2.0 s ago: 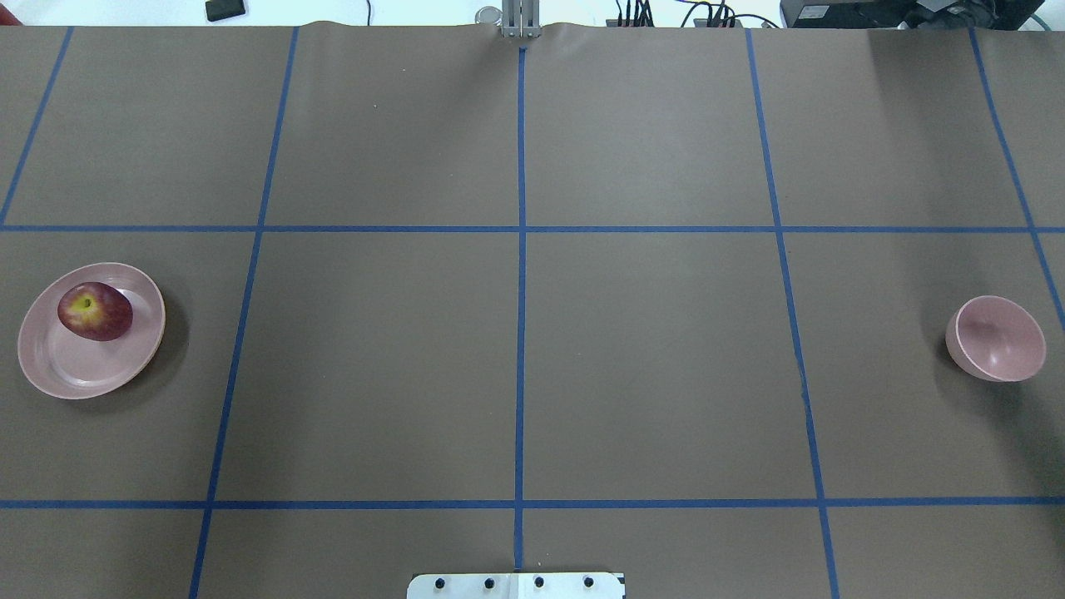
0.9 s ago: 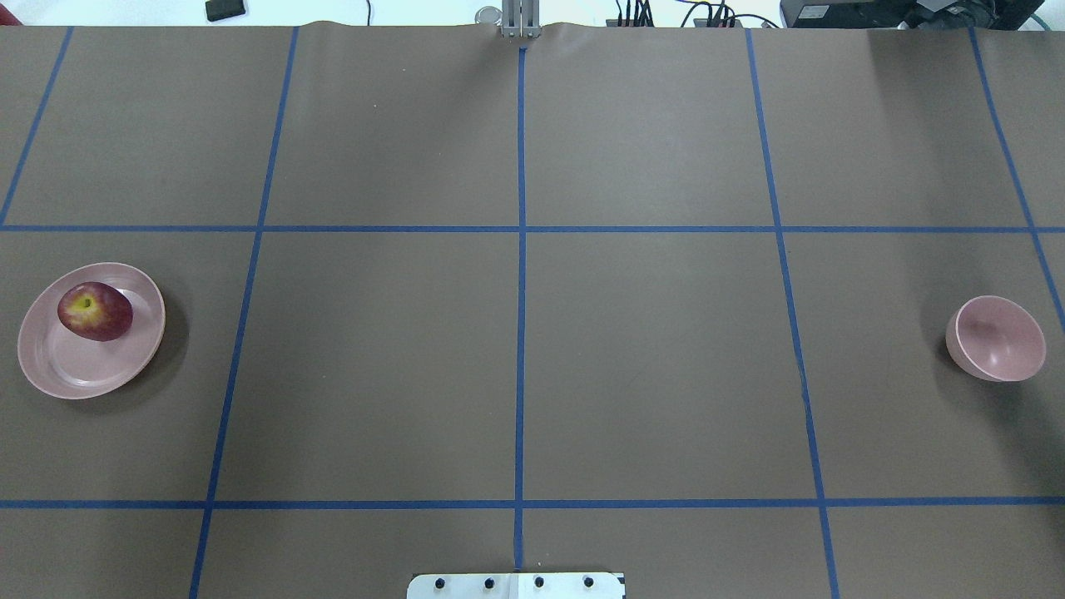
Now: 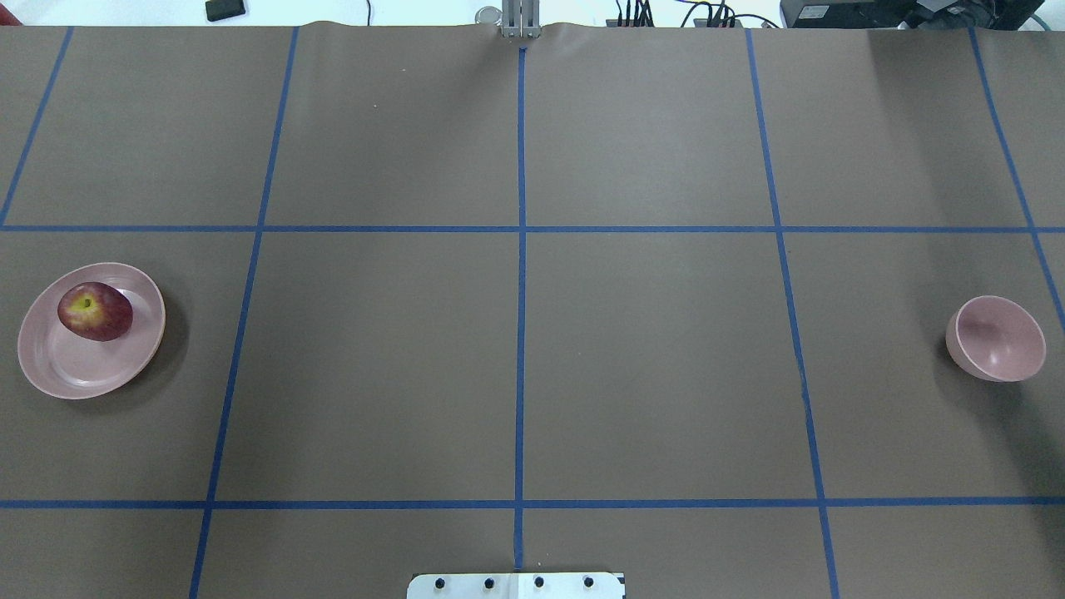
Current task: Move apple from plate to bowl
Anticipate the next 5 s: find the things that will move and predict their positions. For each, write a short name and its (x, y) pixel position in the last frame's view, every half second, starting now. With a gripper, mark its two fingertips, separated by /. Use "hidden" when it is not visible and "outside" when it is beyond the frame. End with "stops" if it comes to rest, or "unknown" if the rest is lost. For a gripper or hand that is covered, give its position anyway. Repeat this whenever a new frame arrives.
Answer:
pink bowl: (995, 339) (995, 339) (995, 339) (995, 339) (995, 339) (982, 334) (940, 292) (745, 242) (630, 221) (556, 210) (522, 211)
robot's right gripper: outside (1020, 306)/outside (998, 329)/(1056, 328) (1010, 338)/outside (1010, 343)/(1042, 342) (1005, 336)/(1008, 336) (972, 304)/(975, 305) (783, 258)/(786, 259) (598, 232)/(601, 233) (564, 221)/(566, 223) (554, 233)/(556, 235)

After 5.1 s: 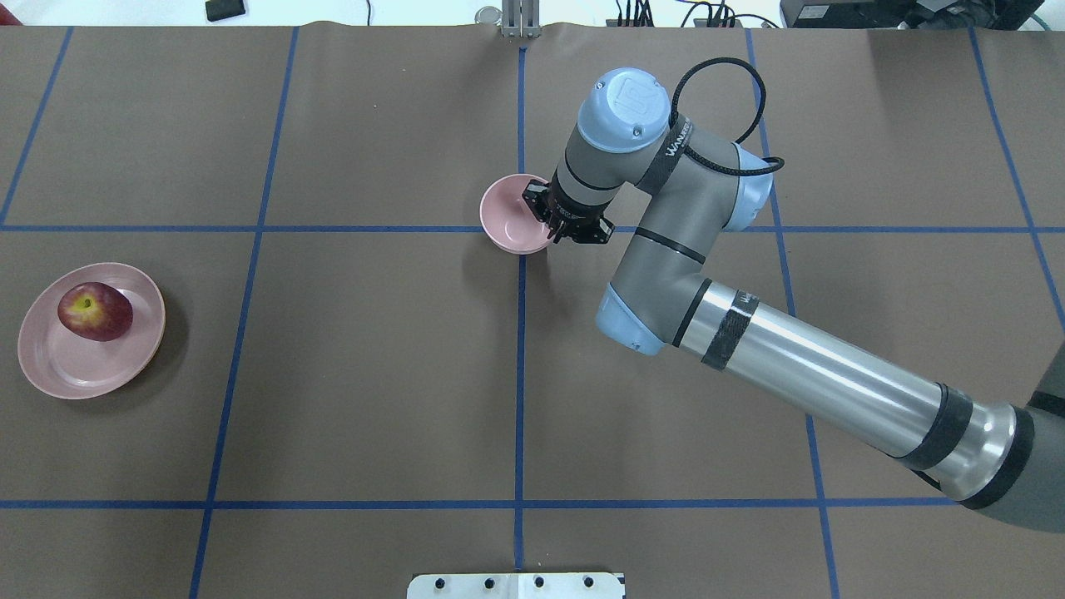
robot's left gripper: outside outside outside outside outside/(42, 295) (16, 281)/(85, 289) (15, 289)/(84, 297) (26, 296)/(93, 304) (34, 298)/(101, 305) (48, 305)/(113, 313) (48, 308)/(111, 316)
robot's right gripper: (553, 235)/(556, 236) (546, 234)/(561, 243) (530, 213)/(581, 245) (658, 184)/(712, 223) (844, 224)/(903, 251) (946, 260)/(1011, 273) (961, 273)/(1026, 286) (971, 287)/(1036, 295) stops

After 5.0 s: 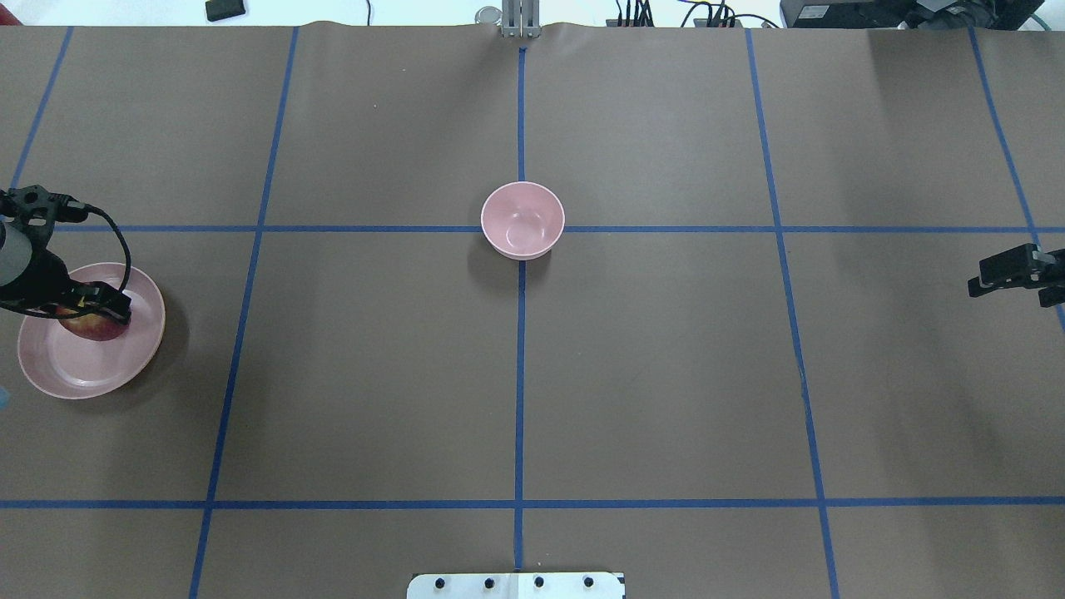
red apple: (95, 311) (90, 307) (93, 280) (191, 243) (403, 206) (496, 191) (523, 205) (529, 222) stops
robot's left gripper: (47, 308)/(111, 316) (56, 310)/(111, 316) (47, 273)/(105, 273) (197, 247)/(258, 240) (376, 208)/(436, 199) (469, 191)/(525, 182) (491, 208)/(543, 200) (497, 222)/(548, 215) (496, 223)/(546, 216) (495, 220)/(552, 213) (500, 210)/(560, 201)
robot's right gripper: (972, 290)/(1037, 298) (970, 288)/(1034, 297) (972, 285)/(1037, 294) (1010, 284)/outside (1056, 284)/outside outside stops

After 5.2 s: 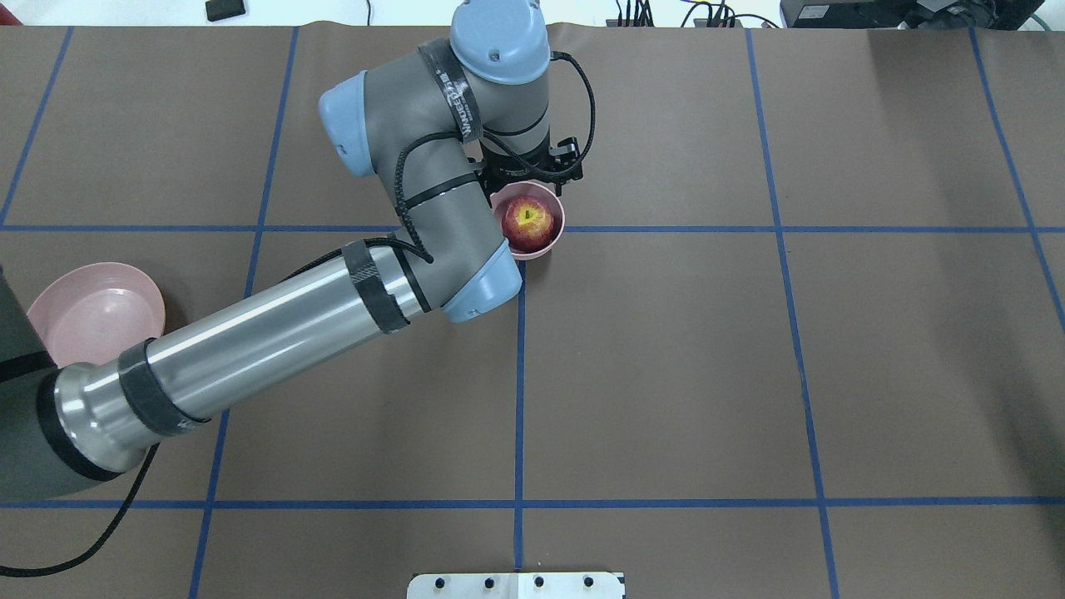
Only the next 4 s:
robot's left gripper: (483, 199)/(547, 189) (326, 187)/(397, 185) (43, 184)/(119, 198) outside outside outside outside outside outside

